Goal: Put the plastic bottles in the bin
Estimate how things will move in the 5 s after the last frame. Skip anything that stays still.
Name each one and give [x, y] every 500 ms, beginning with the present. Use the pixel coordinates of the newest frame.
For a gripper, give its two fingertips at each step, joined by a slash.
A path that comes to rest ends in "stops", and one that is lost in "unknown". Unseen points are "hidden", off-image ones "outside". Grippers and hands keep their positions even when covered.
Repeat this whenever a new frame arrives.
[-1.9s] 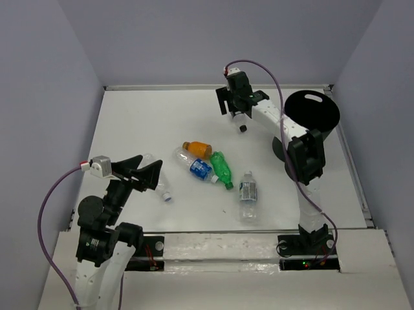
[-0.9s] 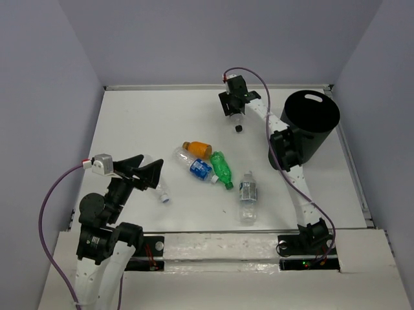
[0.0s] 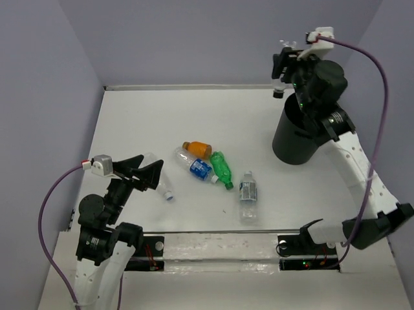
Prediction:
small clear bottle with black cap: [283, 68] [307, 103] hidden hidden hidden hidden hidden hidden hidden hidden hidden
clear bottle with dark and white label: [248, 198] [248, 198] [248, 198] [248, 198] [248, 198] [251, 187] [252, 172] hidden [305, 110] hidden [307, 129]
left gripper: [144, 156]/[163, 161] [144, 156]/[164, 161] [145, 156]/[165, 161] [145, 156]/[165, 161] [145, 155]/[165, 161] [145, 155]/[165, 161] [145, 156]/[164, 162] [145, 156]/[164, 162] [145, 156]/[165, 163] [146, 156]/[165, 162] [129, 158]/[150, 156]
right gripper: [274, 75]/[290, 77] [298, 98]/[314, 98] [280, 110]/[298, 88] [252, 178]/[268, 175] [240, 192]/[258, 191] [242, 184]/[259, 184] [257, 155]/[278, 157] [298, 101]/[329, 108] [303, 93]/[340, 101] [286, 99]/[311, 88] [207, 140]/[223, 139]

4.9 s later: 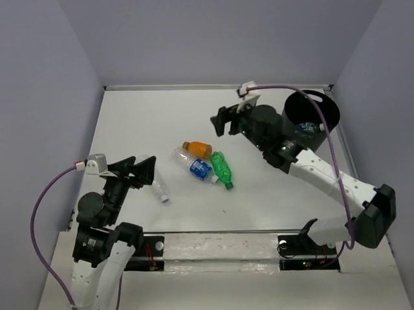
unlabelled clear bottle with white cap: [153, 179] [153, 179] [155, 175] [157, 165] [277, 79] [307, 98] [308, 115] [307, 125] stops
clear bottle with blue label: [195, 165] [195, 165] [195, 165] [195, 165] [195, 165] [195, 165] [195, 165] [195, 165] [195, 165] [193, 170] [191, 175]
left gripper: [135, 157]/[156, 157] [92, 162]/[112, 149] [96, 161]/[116, 150] [98, 161]/[119, 150] [103, 160]/[125, 150] stops
right gripper: [215, 134]/[232, 133] [156, 179]/[169, 172] [149, 175]/[162, 170] [144, 166]/[157, 163] [266, 81]/[284, 84] [300, 95]/[316, 99] [297, 86]/[319, 89] [247, 117]/[267, 117] [193, 159]/[206, 155] [182, 171]/[193, 163] [175, 182]/[184, 169]

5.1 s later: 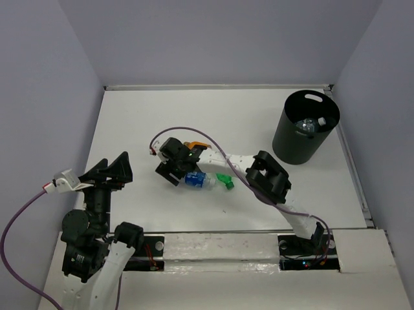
clear bottle with blue label: [189, 178] [236, 145] [284, 112] [314, 86] [304, 99] [306, 113] stops
orange bottle: [197, 150] [197, 150] [197, 150] [197, 150] [197, 150] [197, 150] [197, 150] [197, 151] [194, 144] [221, 106] [290, 77]
right gripper: [173, 185]/[182, 170] [224, 147]/[236, 139] [274, 110]/[290, 108] [306, 81]/[324, 85] [295, 91]/[314, 92] [294, 83]/[314, 83] [235, 122]/[250, 117] [195, 154]/[205, 142] [190, 153]/[199, 138] [217, 122]/[228, 116] [277, 95]/[291, 97]

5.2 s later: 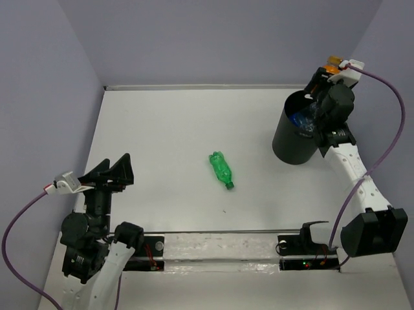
clear bottle with blue label: [308, 116] [308, 116] hidden hidden [314, 116] [315, 116] [315, 116] [315, 116] [315, 116] hidden [308, 106]
orange bottle: [327, 76] [302, 96] [297, 107] [296, 108] [296, 108] [296, 109] [296, 110] stops
green bottle: [221, 170] [221, 170] [221, 170] [221, 170] [221, 170] [222, 169] [267, 129] [314, 86] hidden hidden hidden
right gripper: [307, 91]/[322, 94] [291, 106]/[308, 109] [287, 108]/[306, 112] [245, 138]/[262, 137] [212, 161]/[228, 155] [210, 163]/[226, 156] [258, 123]/[274, 122] [311, 87]/[332, 95] [314, 99]/[344, 113] [307, 104]/[337, 115] [303, 109]/[336, 127]

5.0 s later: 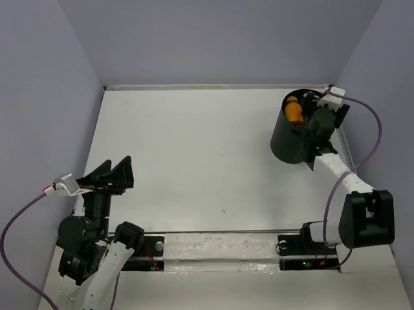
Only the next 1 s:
left gripper: [110, 160]/[130, 156] [119, 154]/[139, 151] [128, 148]/[149, 147]
right gripper: [303, 108]/[336, 127] [288, 121]/[313, 141] [274, 135]/[290, 155]

